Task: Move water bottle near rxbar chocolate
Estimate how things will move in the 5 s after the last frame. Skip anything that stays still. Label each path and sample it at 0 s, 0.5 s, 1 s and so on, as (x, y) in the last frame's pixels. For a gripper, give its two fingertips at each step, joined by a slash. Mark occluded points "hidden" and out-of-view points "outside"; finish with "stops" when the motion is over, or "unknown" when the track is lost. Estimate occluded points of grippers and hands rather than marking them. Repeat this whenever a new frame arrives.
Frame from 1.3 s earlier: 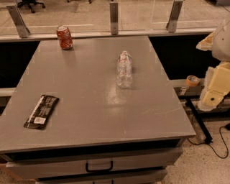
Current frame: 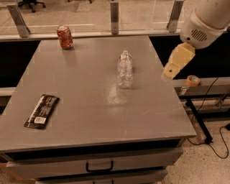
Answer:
clear plastic water bottle: (125, 70) (125, 70) (125, 70) (125, 70) (125, 70) (125, 70) (125, 70) (125, 70) (123, 69) (121, 69) (117, 68)
robot gripper with yellow fingers: (165, 79)/(187, 37) (150, 69)/(179, 35) (147, 67)/(178, 36) (137, 63)/(176, 44) (125, 59)/(169, 52) (114, 56)/(161, 58) (109, 56)/(157, 60) (104, 58)/(152, 63) (104, 63)/(143, 67) (107, 69)/(132, 72) (107, 74)/(125, 74)

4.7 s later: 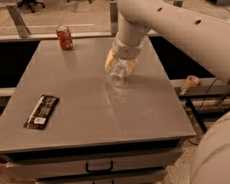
clear plastic water bottle: (120, 68) (112, 69) (98, 73) (96, 76) (89, 83) (80, 89) (71, 92) (65, 96) (64, 99) (66, 99) (72, 99)
robot gripper with yellow fingers: (107, 72)/(129, 73) (103, 75)/(122, 74) (92, 81)/(112, 73) (90, 85)/(109, 76) (82, 92)/(103, 84) (70, 97)/(92, 92) (61, 100)/(83, 96) (51, 102)/(79, 100) (38, 101)/(82, 102) (40, 99)/(96, 99) (44, 97)/(104, 97)

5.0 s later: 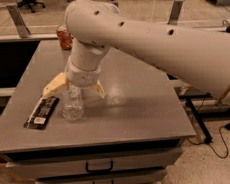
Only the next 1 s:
clear plastic water bottle: (72, 99) (85, 95) (91, 93)
robot gripper with yellow fingers: (44, 97)/(104, 97) (66, 84)/(127, 87) (90, 70)/(155, 79)

